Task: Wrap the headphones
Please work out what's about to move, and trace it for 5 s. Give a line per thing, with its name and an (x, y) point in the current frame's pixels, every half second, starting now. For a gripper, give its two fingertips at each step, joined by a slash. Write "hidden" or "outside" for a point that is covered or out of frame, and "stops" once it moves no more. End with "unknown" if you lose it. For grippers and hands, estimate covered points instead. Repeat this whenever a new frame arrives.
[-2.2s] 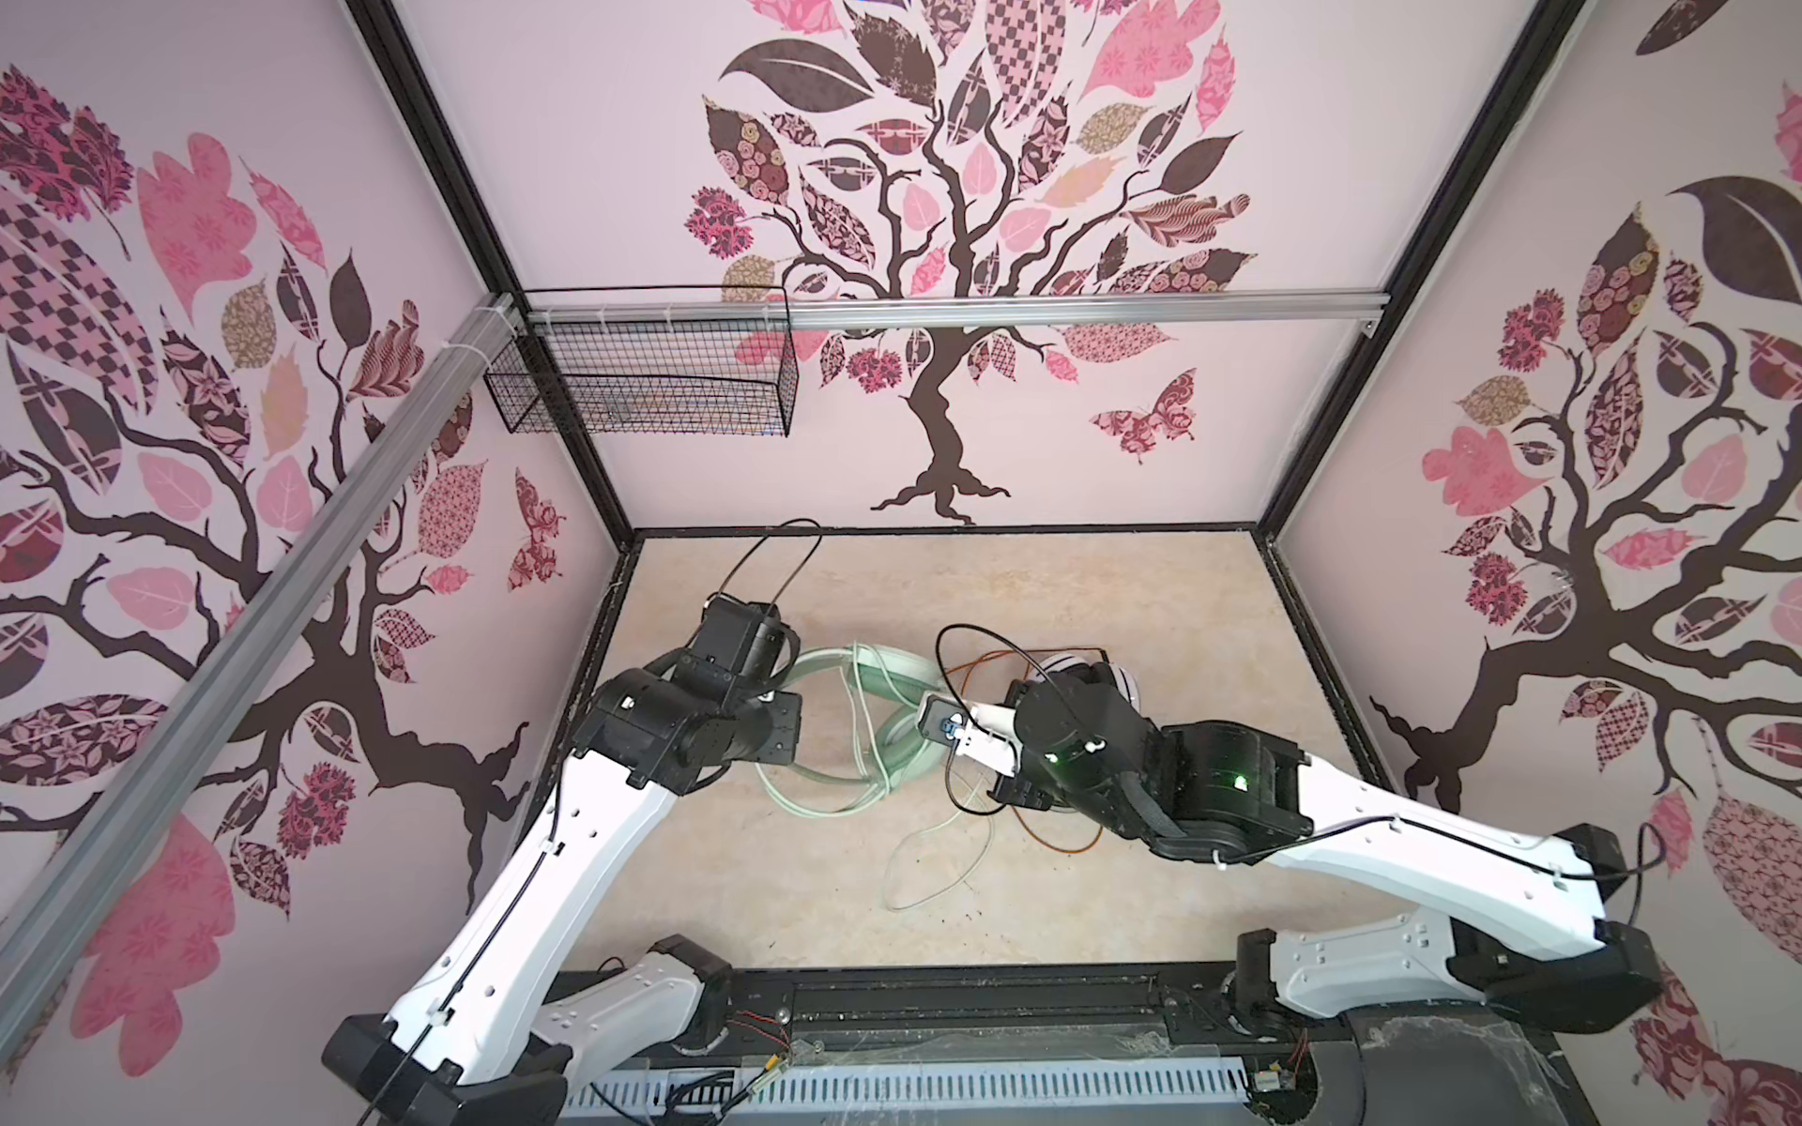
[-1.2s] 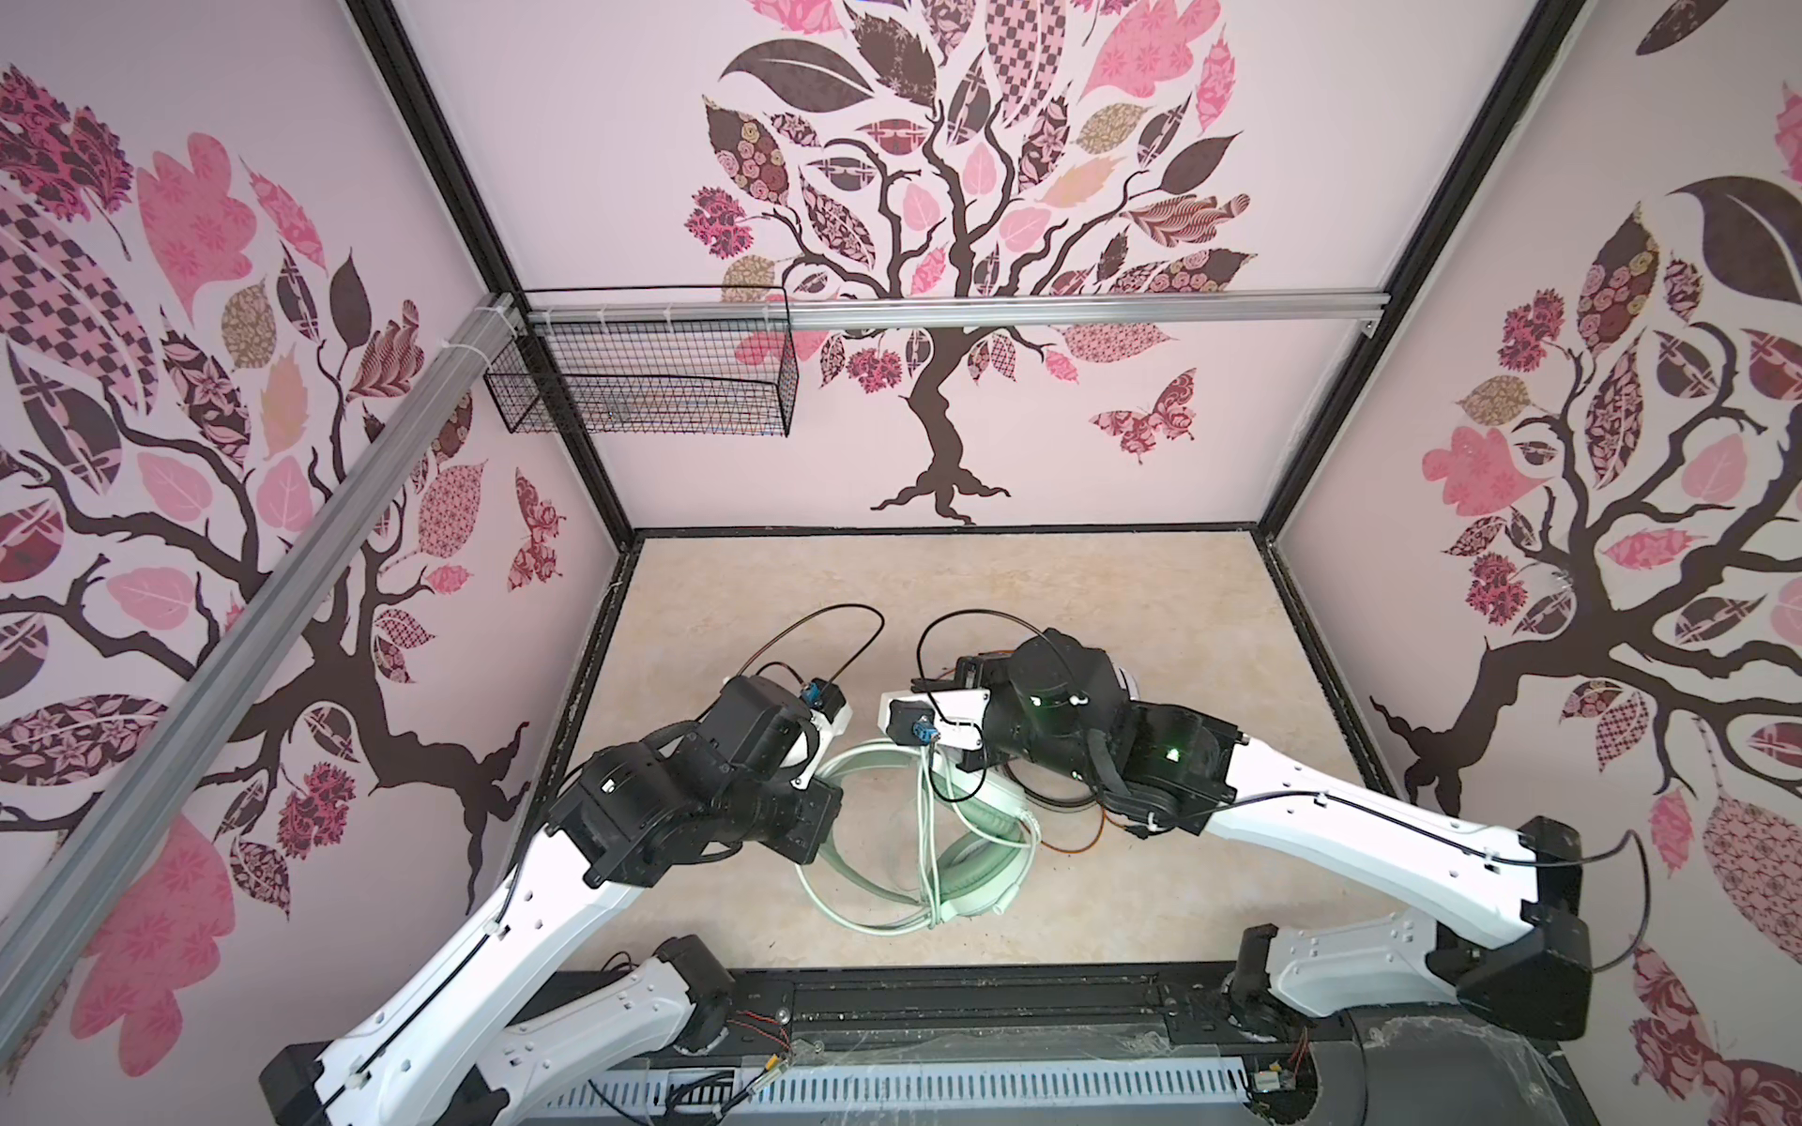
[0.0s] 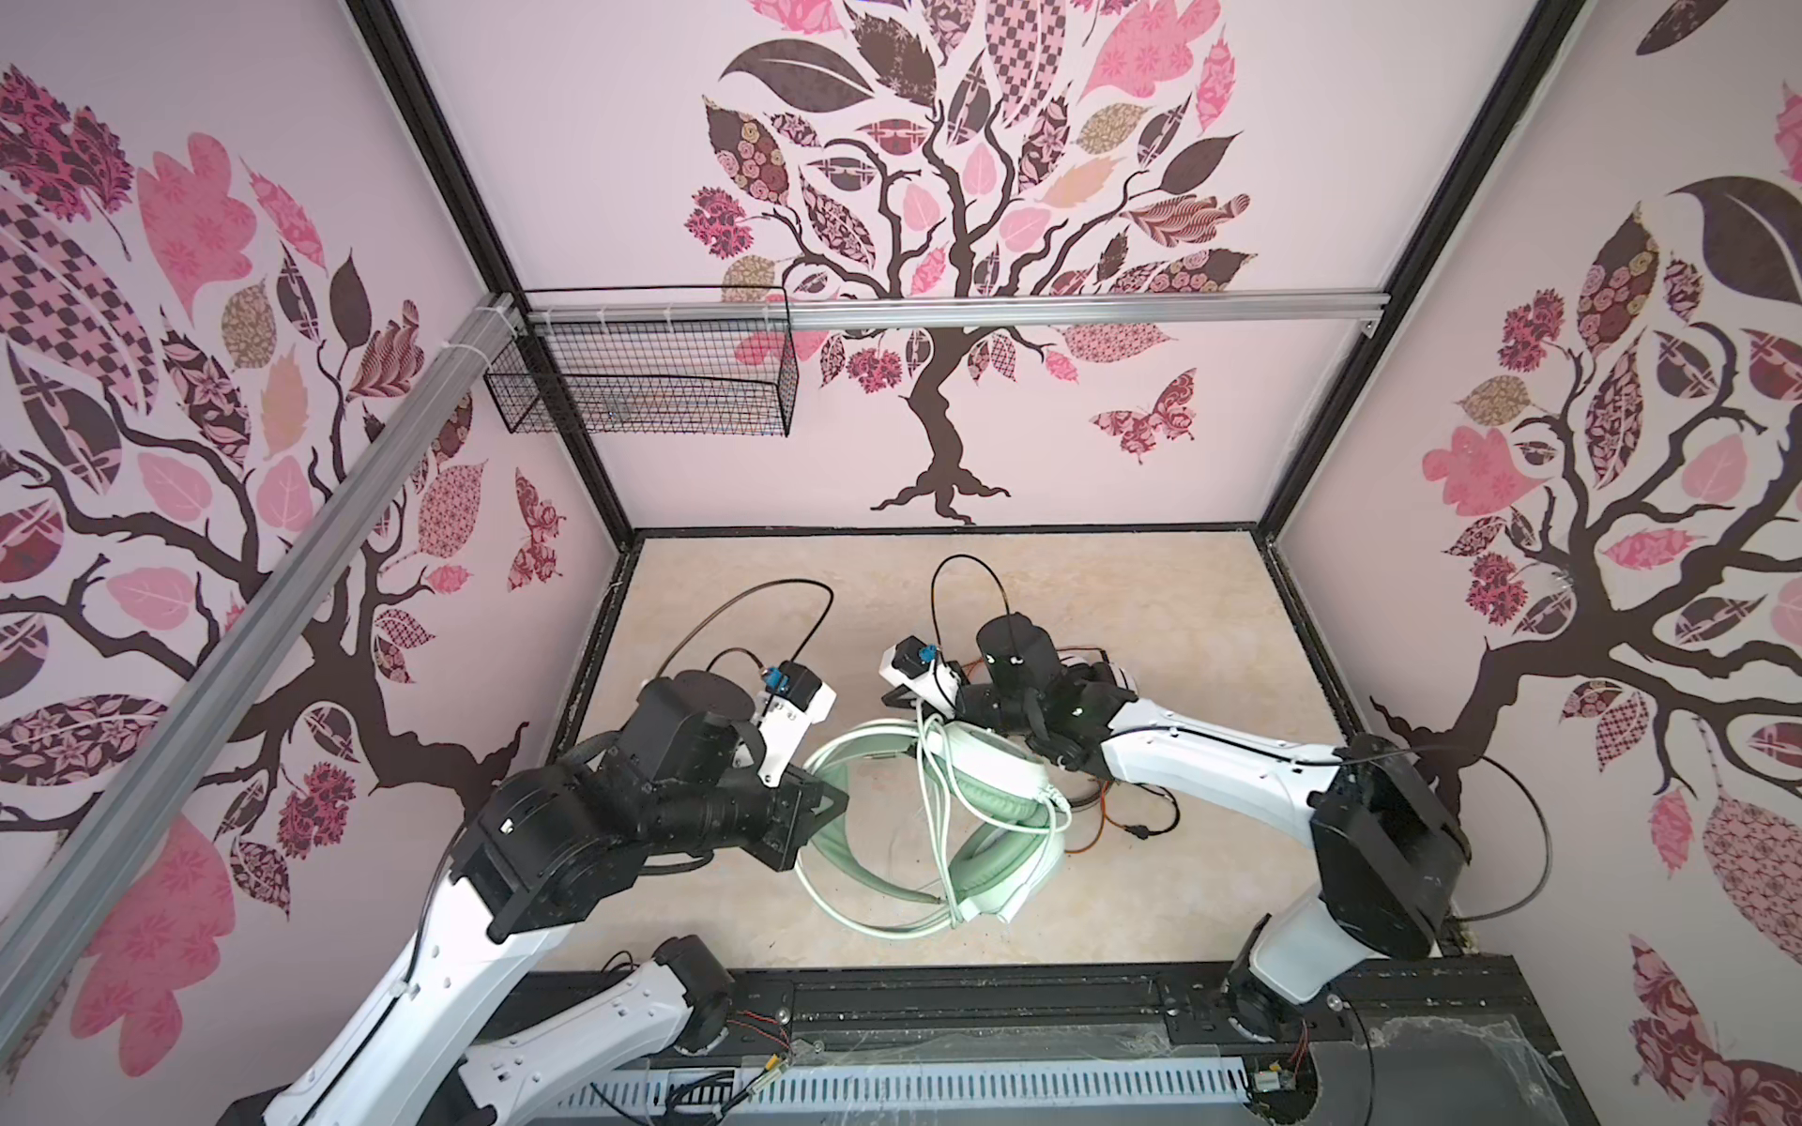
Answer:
mint green headphones: (935, 825) (929, 704) (890, 622) (855, 607) (819, 594) (809, 588) (811, 616) (829, 659) (865, 711) (909, 798) (930, 829)
robot's left gripper: (844, 802)/(846, 803) (824, 693)/(827, 694) (781, 623)/(784, 624) (748, 616)/(751, 616) (697, 604)/(701, 604) (679, 591)/(683, 591) (696, 629)/(699, 629) (721, 666)/(724, 666) (771, 707)/(775, 708) (823, 776)/(825, 777) (839, 799)/(842, 800)
robot's right gripper: (876, 737)/(886, 700) (865, 784)/(873, 757) (853, 835)/(859, 811) (881, 852)/(886, 837) (896, 848)/(897, 846) (938, 882)/(939, 880) (985, 824)/(986, 821) (1002, 784)/(1002, 781) (970, 721)/(970, 718) (944, 700)/(944, 697) (912, 663)/(912, 661)

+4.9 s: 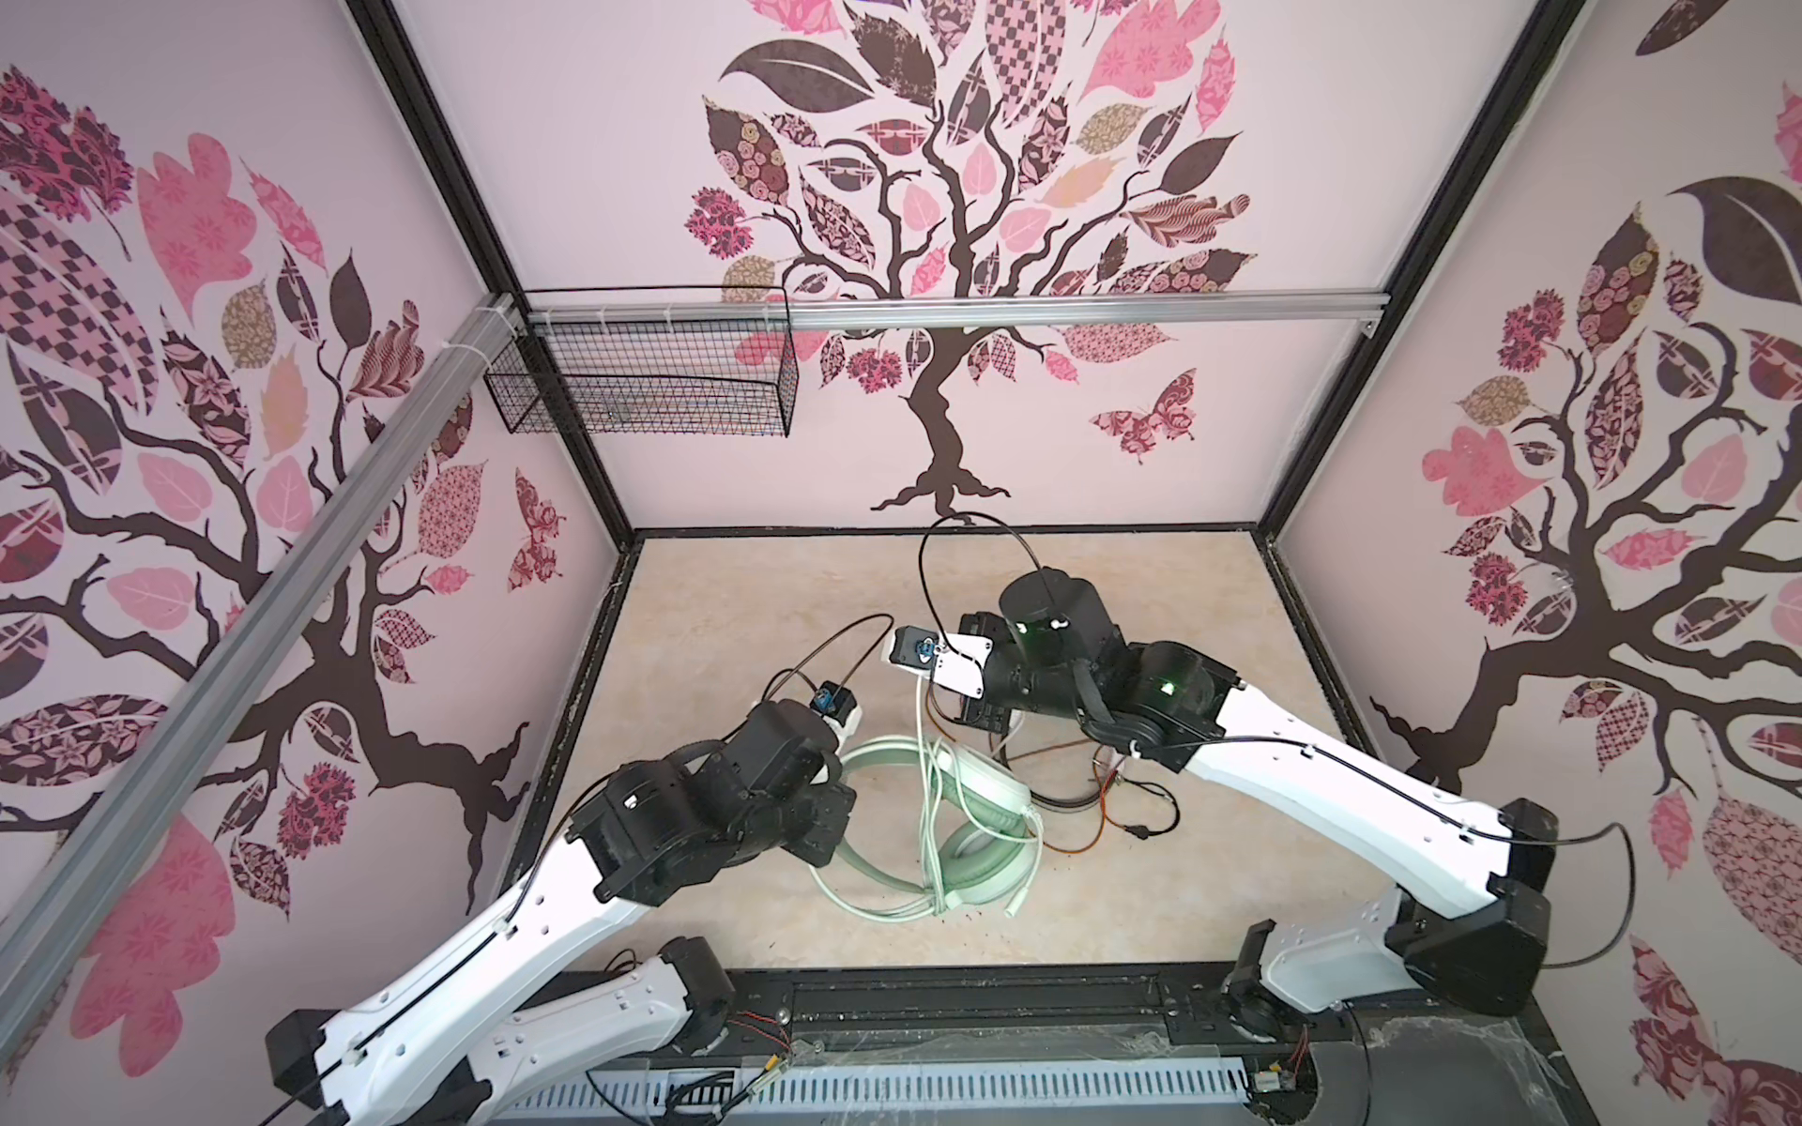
mint green headphones: (932, 828) (918, 839) (918, 783) (923, 723) (938, 671) (951, 650) (949, 645) (947, 645) (944, 645) (938, 645) (930, 640)
robot's left gripper: (841, 798)/(843, 799) (828, 809)/(831, 811) (816, 763)/(819, 764) (813, 709)/(816, 710) (825, 656)/(828, 657) (833, 638)/(836, 638) stops
robot's right gripper: (917, 665)/(917, 662) (931, 671)/(951, 635) (961, 754)/(973, 723) (976, 824)/(987, 797) (952, 796)/(988, 776) (908, 777)/(945, 763) (897, 807)/(921, 774) (912, 827)/(932, 773) (881, 788)/(902, 732) (884, 778)/(893, 747) (899, 793)/(902, 781)

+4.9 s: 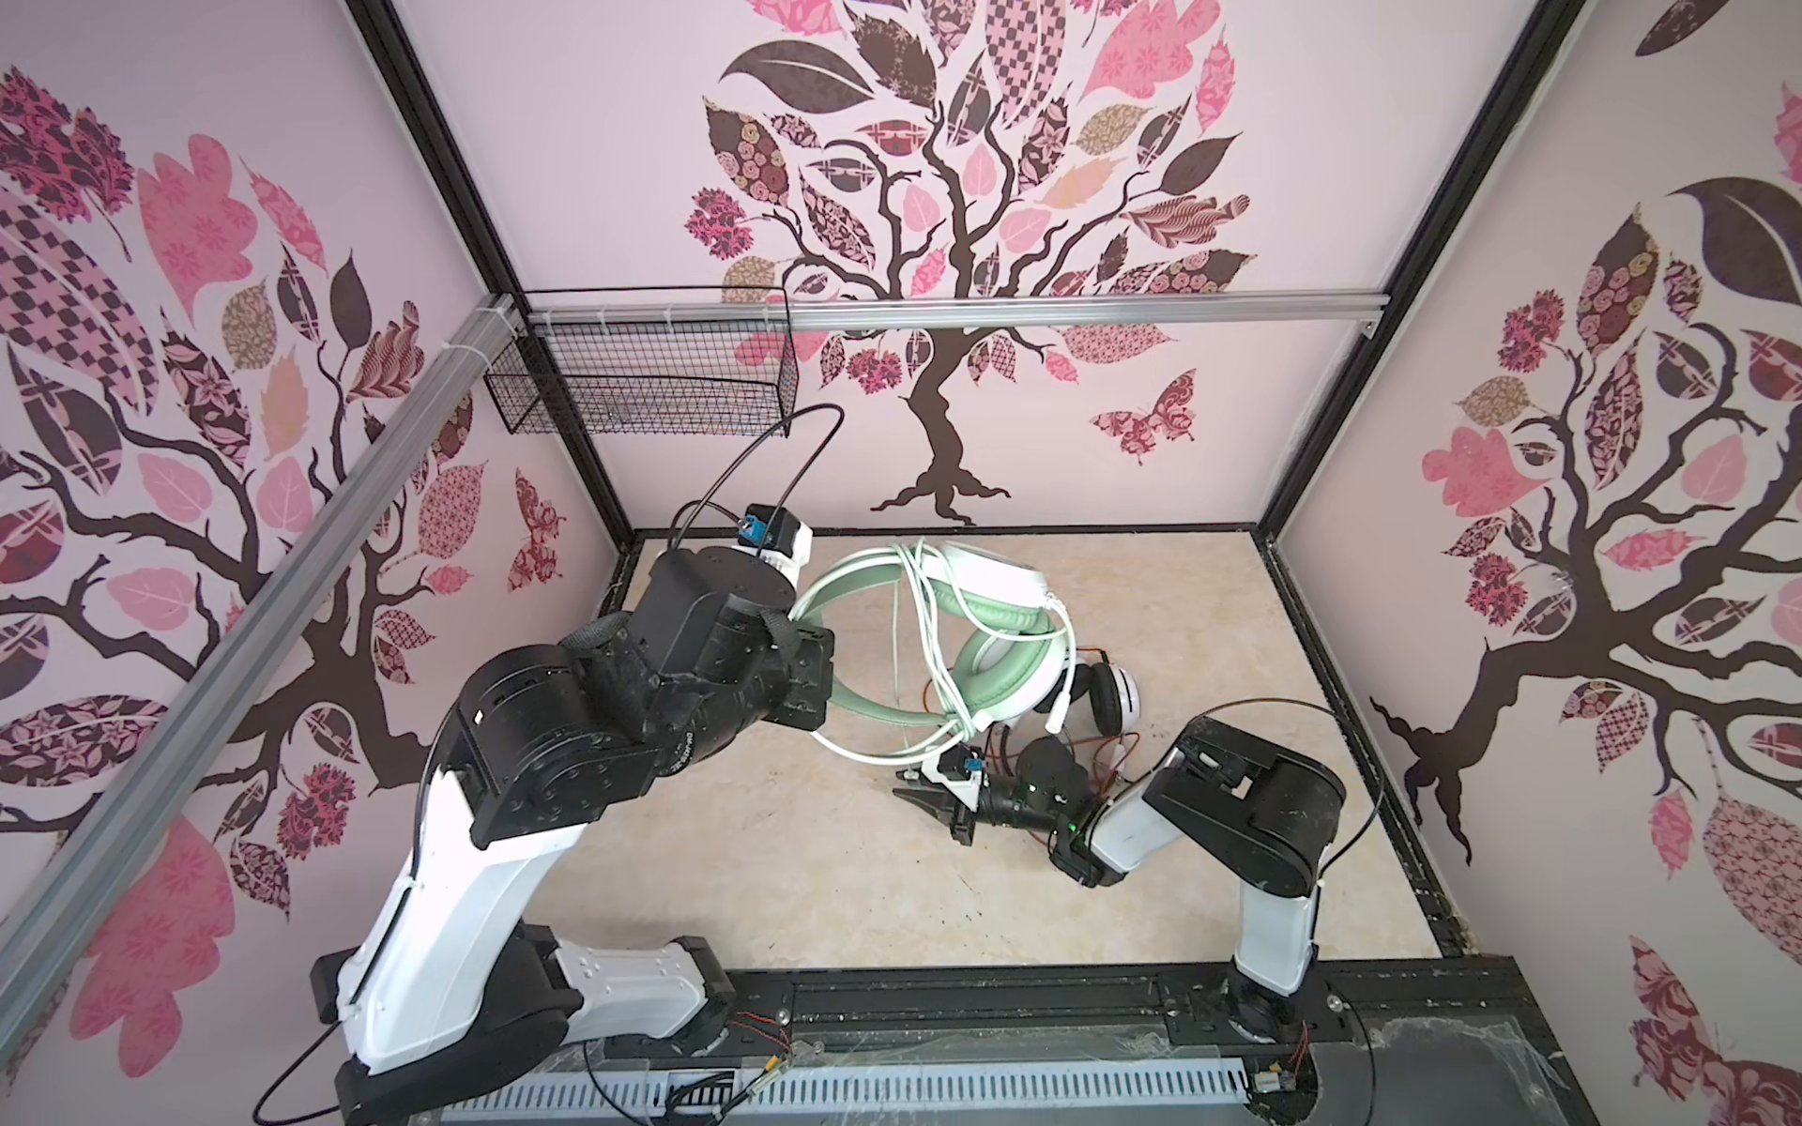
mint green headphones: (938, 645) (908, 629) (878, 619) (854, 639) (837, 684) (842, 742) (876, 822) (904, 886) (907, 898) (907, 898) (899, 869)
robot's left gripper: (819, 635)/(823, 635) (817, 633)/(821, 634) (762, 614)/(765, 614) (744, 631)/(748, 632) (720, 648)/(723, 648) (758, 694)/(761, 695) (804, 773)/(807, 775) (830, 834)/(832, 836) stops
robot's right gripper: (895, 790)/(898, 774) (905, 798)/(906, 791) (923, 853)/(923, 845) (952, 848)/(954, 839) (972, 806)/(974, 798) (968, 787)/(968, 779) (982, 799)/(981, 791) (991, 818)/(988, 810) (978, 808)/(968, 777) (986, 803)/(984, 754) (1042, 753)/(1062, 707)

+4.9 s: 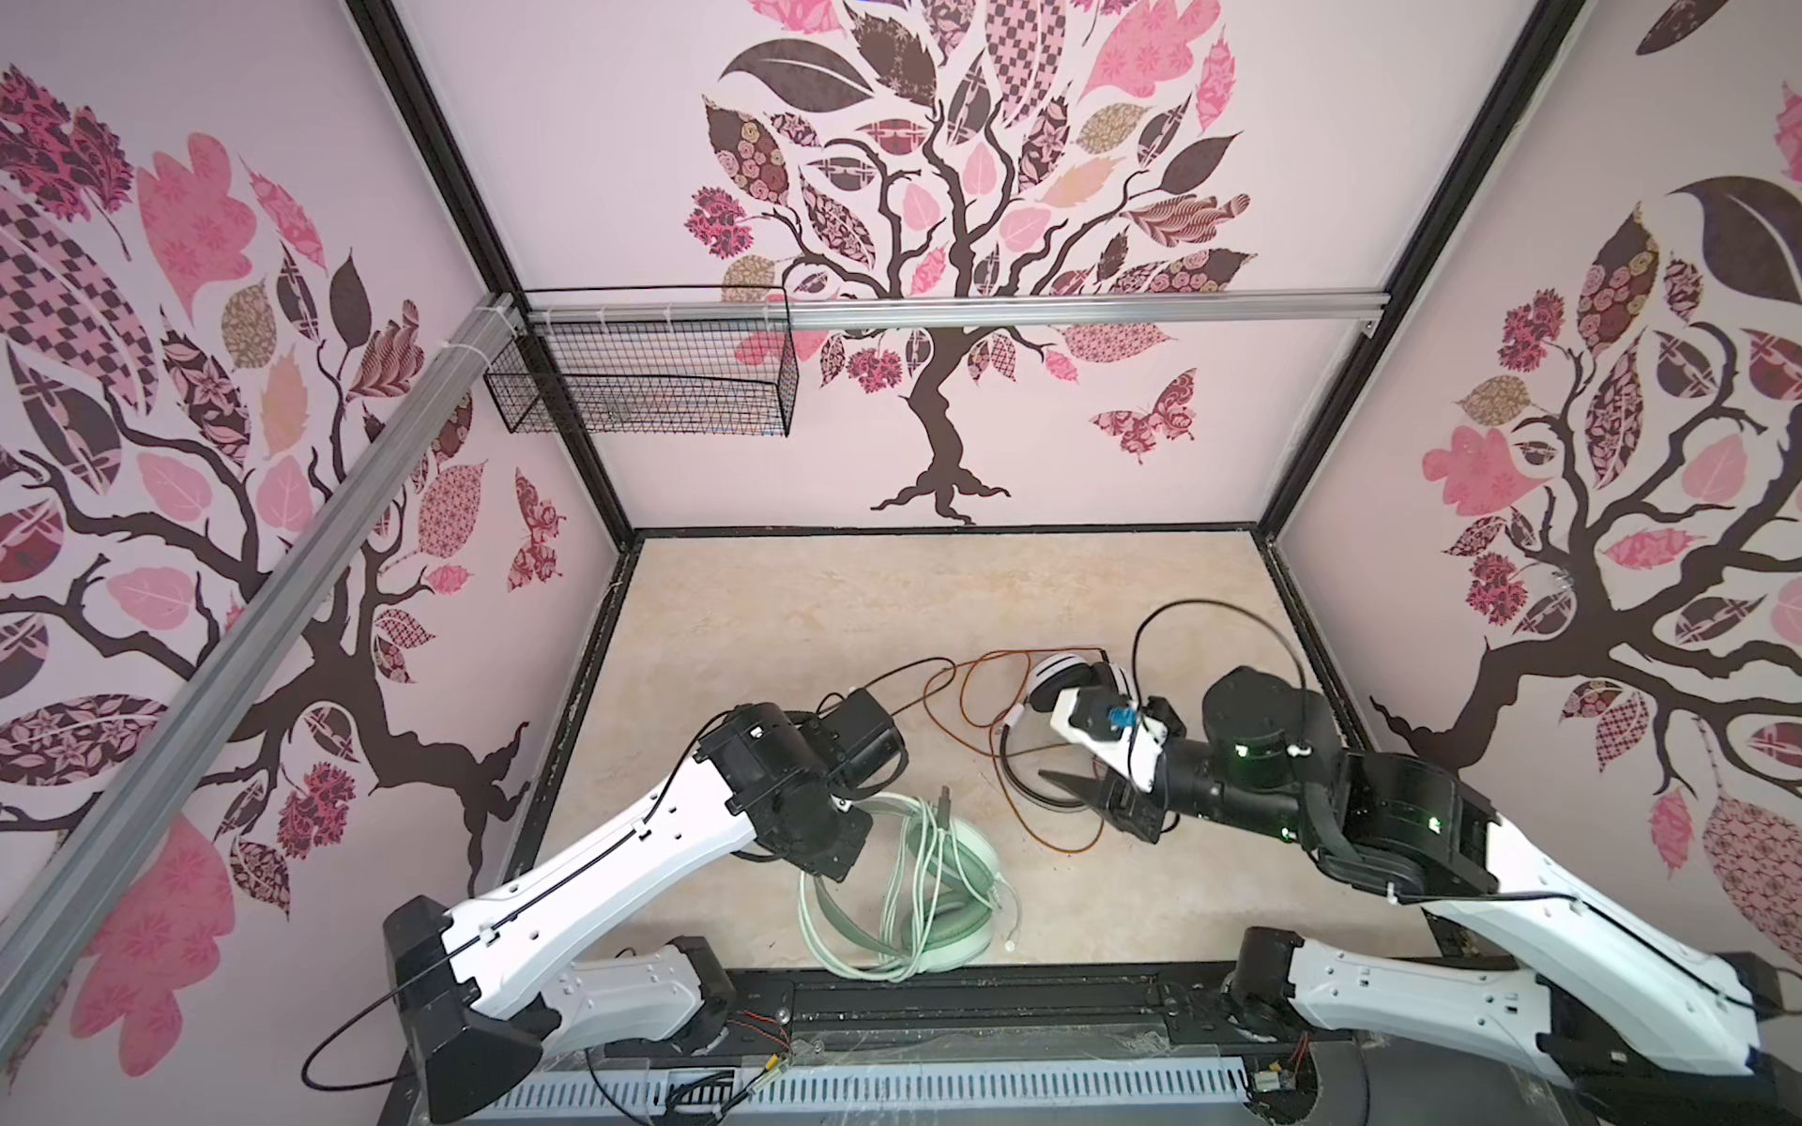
mint green headphones: (907, 887) (869, 799) (831, 711) (802, 645) stops
robot's left gripper: (826, 850)/(828, 852) (816, 779)/(818, 779) (785, 705)/(787, 704) (761, 683)/(763, 682) (757, 674)/(758, 672) (733, 677)/(769, 631) (699, 625)/(751, 589) (721, 717)/(778, 692) (727, 713)/(785, 692) (731, 713)/(789, 696) (749, 715)/(805, 698)
robot's right gripper: (1037, 775)/(1055, 722) (1064, 733)/(1089, 729) (1074, 762)/(1114, 776) (1071, 800)/(1106, 801) (1069, 807)/(1104, 804) (1070, 805)/(1103, 799) (1079, 797)/(1125, 808) (1104, 706)/(1166, 725) (1089, 698)/(1149, 698) (1086, 691)/(1129, 689) (1108, 687)/(1134, 691)

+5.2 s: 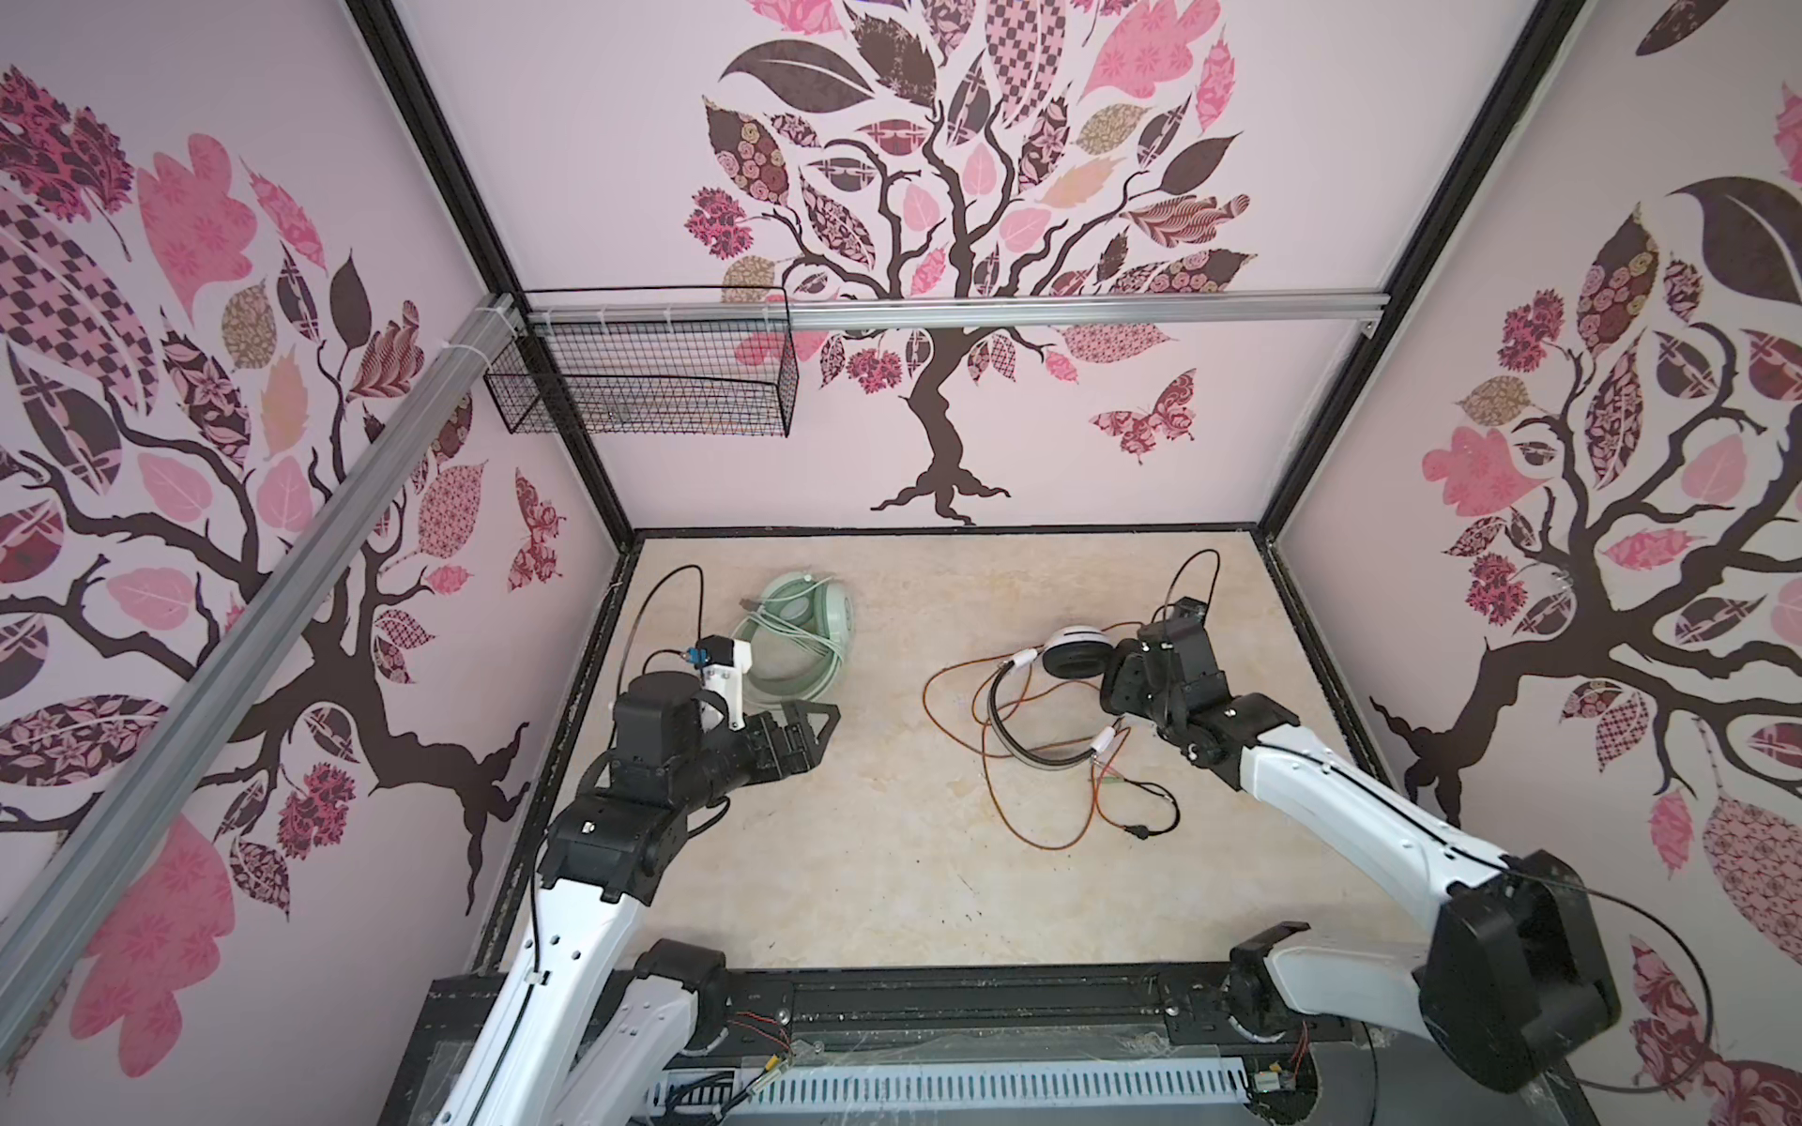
white and black headphones with orange cable: (1064, 695) (1026, 706) (1029, 702) (1044, 689) (1052, 686) (1057, 681) (1010, 710) (944, 764) (924, 806) (924, 840) (934, 809)
robot's left gripper: (781, 726)/(838, 714) (851, 767)/(913, 741) (906, 778)/(968, 743) (959, 781)/(1016, 747) (985, 760)/(1005, 748) (992, 750)/(1000, 745) (959, 745)/(963, 743) (829, 758)/(833, 757) (815, 818)/(818, 818) (826, 839)/(829, 840) (841, 836)/(845, 836)
robot's right gripper: (1123, 670)/(1150, 678) (1083, 688)/(1109, 698) (1092, 692)/(1118, 706) (1112, 676)/(1138, 693) (1117, 683)/(1142, 700) (1122, 684)/(1147, 702) (1101, 667)/(1154, 691) (1053, 723)/(1107, 698) (1004, 803)/(1040, 758) (965, 820)/(1017, 762) (1055, 756)/(1106, 744)

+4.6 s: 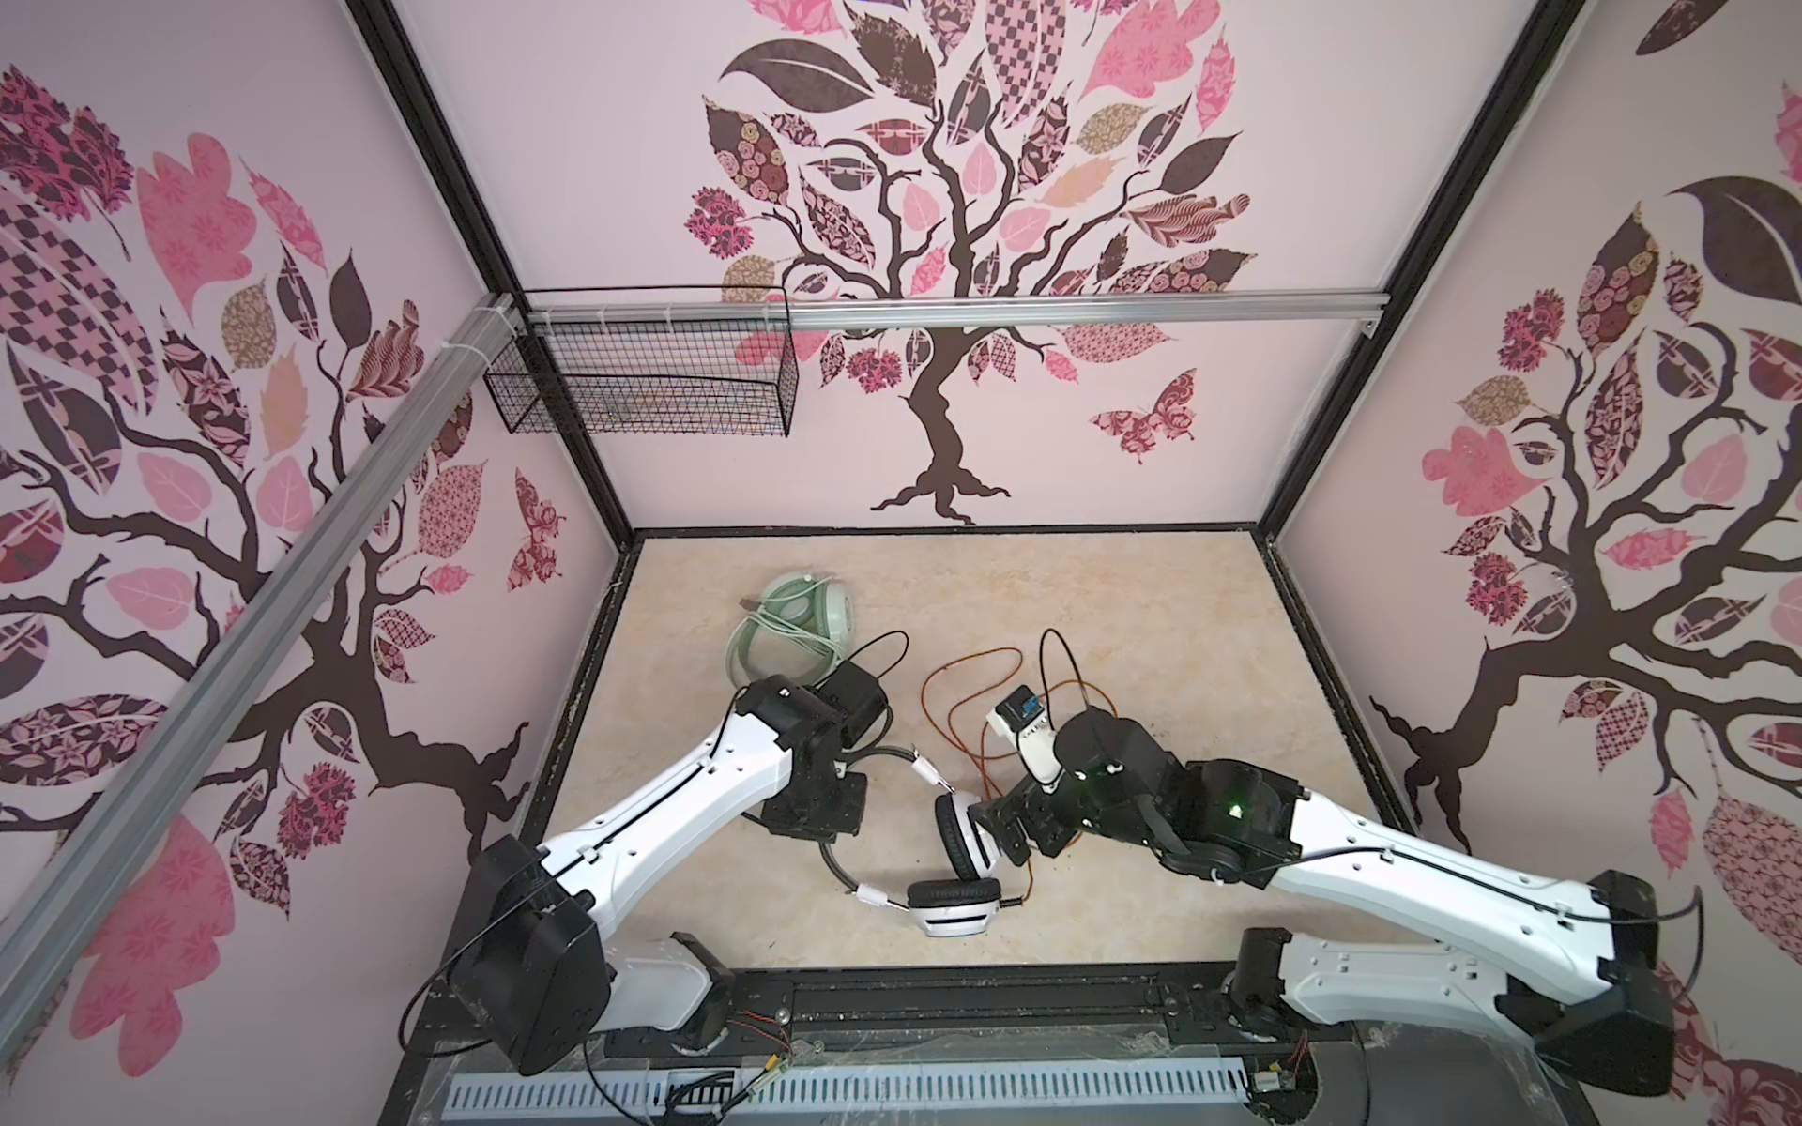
white and black headphones with orange cable: (924, 847) (936, 800) (941, 756) (935, 718) (943, 664) (940, 634) (942, 638) (943, 639) (926, 600) (875, 621) (862, 642)
robot's left gripper: (827, 836)/(831, 836) (844, 837)/(847, 836) (849, 783)/(852, 782) (844, 763)/(847, 761) (868, 718)/(871, 715) (882, 702)/(884, 700) (883, 703)/(885, 701) (894, 706)/(896, 703) (889, 675)/(891, 672) (809, 683)/(811, 680) (779, 697)/(782, 694)
robot's right gripper: (972, 808)/(1027, 753) (1050, 771)/(1098, 762) (1078, 761)/(1129, 759) (1083, 771)/(1136, 763) (1047, 793)/(1091, 767) (1008, 745)/(1051, 706) (994, 697)/(1014, 681) (988, 655)/(990, 654) (948, 758)/(949, 756) (932, 835)/(933, 833) (945, 855)/(946, 853)

